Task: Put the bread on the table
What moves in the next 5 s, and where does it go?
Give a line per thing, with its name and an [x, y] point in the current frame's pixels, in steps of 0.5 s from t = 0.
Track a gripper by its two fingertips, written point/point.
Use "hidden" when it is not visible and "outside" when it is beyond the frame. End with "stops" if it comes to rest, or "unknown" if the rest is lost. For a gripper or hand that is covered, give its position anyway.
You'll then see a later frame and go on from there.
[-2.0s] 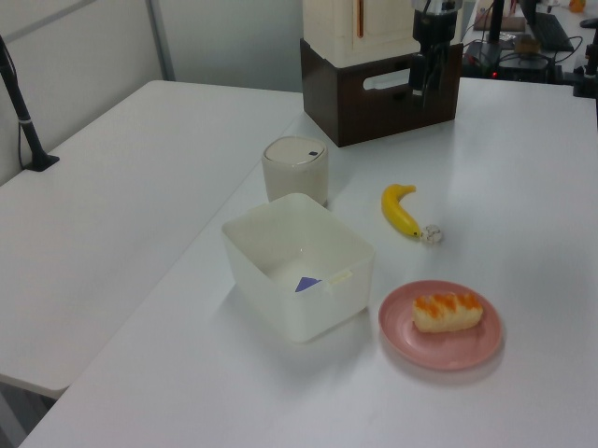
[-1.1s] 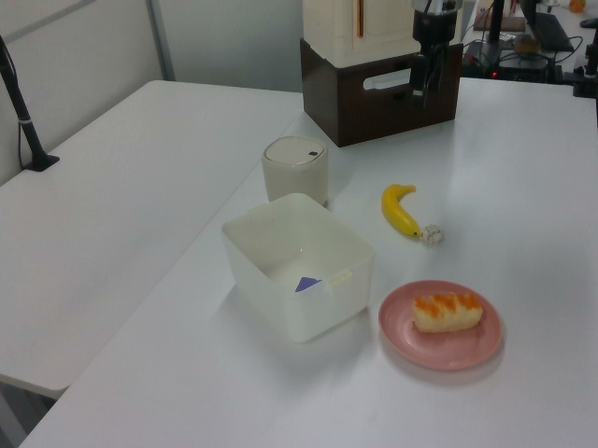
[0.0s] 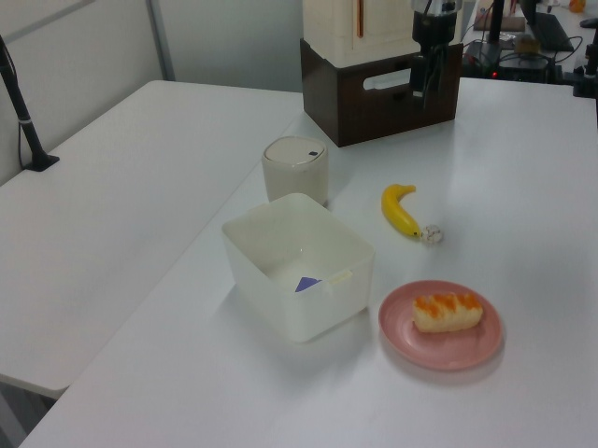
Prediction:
bread loaf with orange topping: [448, 313] [448, 313] [448, 313] [448, 313] [448, 313] [448, 313] [448, 313] [448, 313] [448, 313] [440, 303] [422, 268]
gripper: [433, 90]/[419, 107] [431, 105]/[418, 123] [428, 140]/[420, 161] [422, 179]/[422, 204] [424, 249]/[435, 280] [431, 280]/[448, 314] [440, 295]/[458, 330] [443, 298]/[460, 333] [446, 307]/[457, 331] [443, 307]/[451, 323] [420, 266]/[425, 282]

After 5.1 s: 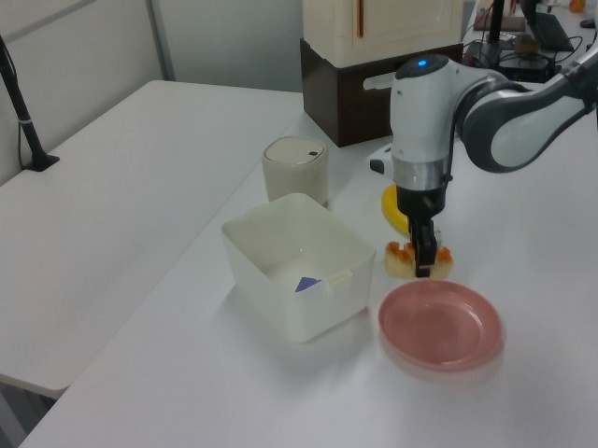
bread loaf with orange topping: [419, 260] [404, 212] [407, 178] [418, 154] [432, 137] [454, 131] [459, 142] [458, 154] [458, 161] stops
gripper: [418, 259]/[422, 275] [405, 213]/[405, 226] [410, 179]/[406, 190] [423, 156]/[417, 166] [438, 139]/[431, 148] [462, 134]/[454, 142] [466, 148]/[458, 156] [467, 148]/[456, 159] [468, 141]/[453, 157] [442, 117]/[427, 133] [422, 94]/[408, 111]

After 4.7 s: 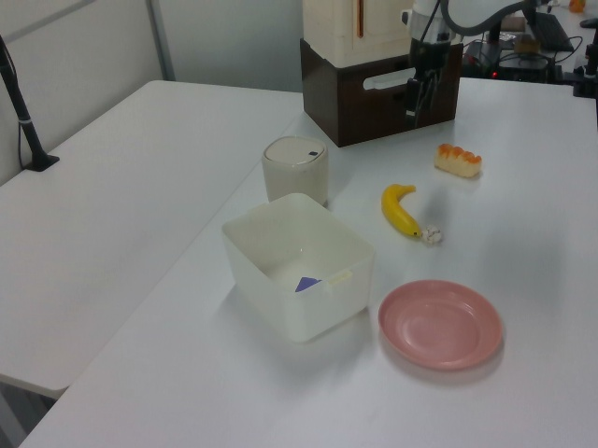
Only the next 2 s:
gripper: [426, 108]/[412, 125] [423, 80]/[408, 97] [423, 76]/[409, 93] [428, 74]/[410, 89] [432, 56]/[416, 70]

